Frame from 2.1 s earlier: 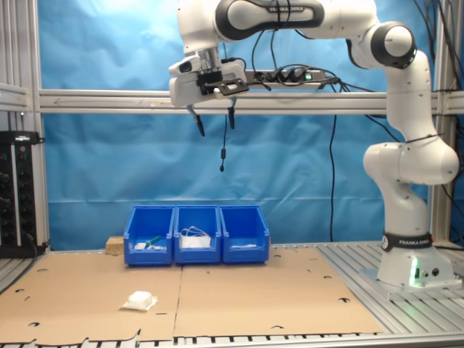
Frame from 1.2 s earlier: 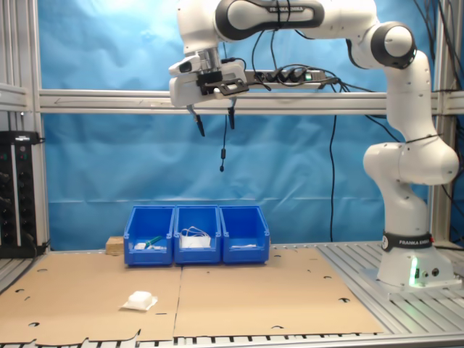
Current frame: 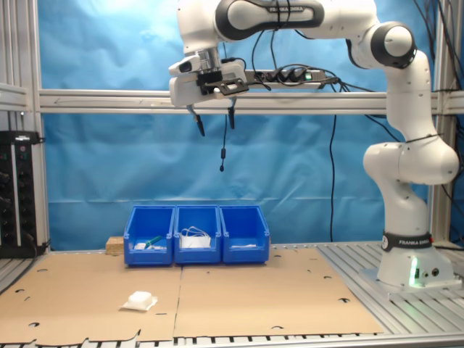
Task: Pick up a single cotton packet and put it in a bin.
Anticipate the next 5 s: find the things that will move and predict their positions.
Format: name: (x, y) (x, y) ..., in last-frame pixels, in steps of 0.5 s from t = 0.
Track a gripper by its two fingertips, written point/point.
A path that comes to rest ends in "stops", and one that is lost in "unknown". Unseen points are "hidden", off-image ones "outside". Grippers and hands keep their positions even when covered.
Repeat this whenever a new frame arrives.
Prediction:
robot gripper: (204, 136)/(233, 129) (204, 136)/(233, 129) (203, 137)/(232, 130) (190, 149)/(220, 143) (172, 189)/(202, 181) (161, 221)/(191, 214) (150, 247)/(182, 240) (135, 266)/(170, 260) (124, 283)/(158, 278) (119, 302)/(154, 296) (119, 308)/(154, 302)

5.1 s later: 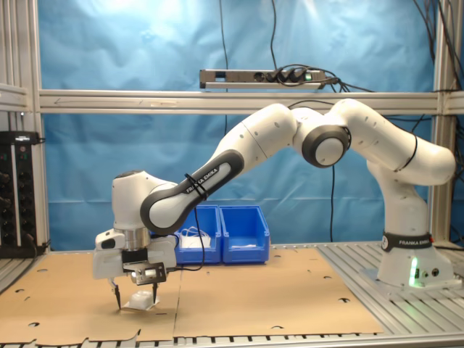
white cotton packet: (141, 301) (140, 299) (140, 299) (140, 299) (140, 299) (140, 299) (138, 298) (136, 298) (135, 295) (134, 286) (146, 254)
robot gripper: (120, 310)/(154, 304) (120, 308)/(154, 303) (120, 308)/(154, 302) (120, 307)/(153, 302) (120, 307)/(153, 302) (120, 306)/(152, 301) (125, 301)/(145, 298) (129, 296)/(138, 294) (129, 292)/(138, 291) (128, 283)/(138, 282) (140, 250)/(150, 249)

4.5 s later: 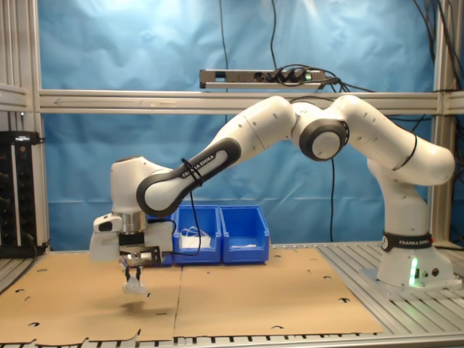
white cotton packet: (134, 286) (146, 254) (157, 221) (182, 202) (210, 185) (226, 179) (234, 176) (237, 175) (237, 175) (237, 175) (238, 200)
robot gripper: (128, 283)/(138, 282) (140, 250)/(150, 249) (152, 217)/(161, 216) (177, 197)/(186, 196) (206, 181)/(214, 180) (222, 175)/(229, 174) (230, 172)/(238, 171) (232, 171)/(240, 170) (232, 171)/(240, 170) (232, 171)/(240, 170) (230, 174)/(243, 172)

